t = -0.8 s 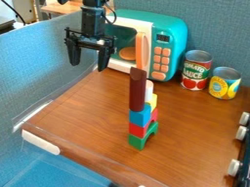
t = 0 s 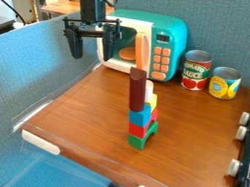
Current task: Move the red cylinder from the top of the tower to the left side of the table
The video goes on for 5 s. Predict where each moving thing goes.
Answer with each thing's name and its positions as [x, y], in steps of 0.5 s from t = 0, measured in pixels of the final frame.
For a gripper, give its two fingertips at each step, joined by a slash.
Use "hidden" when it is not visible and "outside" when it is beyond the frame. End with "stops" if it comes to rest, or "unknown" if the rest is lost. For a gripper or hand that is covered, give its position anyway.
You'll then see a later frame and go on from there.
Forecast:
dark red half-cylinder block: [138, 89] [138, 89] [138, 89] [138, 89] [140, 90] [132, 84] [92, 63] [72, 77] [72, 94] [75, 106] [77, 114]
black robot gripper: [78, 58]/[107, 60] [108, 38]/[141, 46] [119, 56]/[153, 65] [119, 76]/[150, 86] [129, 86]/[151, 94] [121, 81]/[141, 87] [80, 60]/[101, 64] [60, 75]/[79, 78] [61, 93]/[80, 96] [64, 106]/[85, 108] [65, 102]/[93, 104]

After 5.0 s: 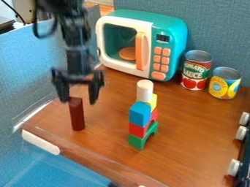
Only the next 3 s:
black robot gripper: [65, 102]/[93, 104] [56, 81]/[86, 82] [95, 72]/[125, 82] [112, 78]/[142, 90] [104, 81]/[134, 89] stops

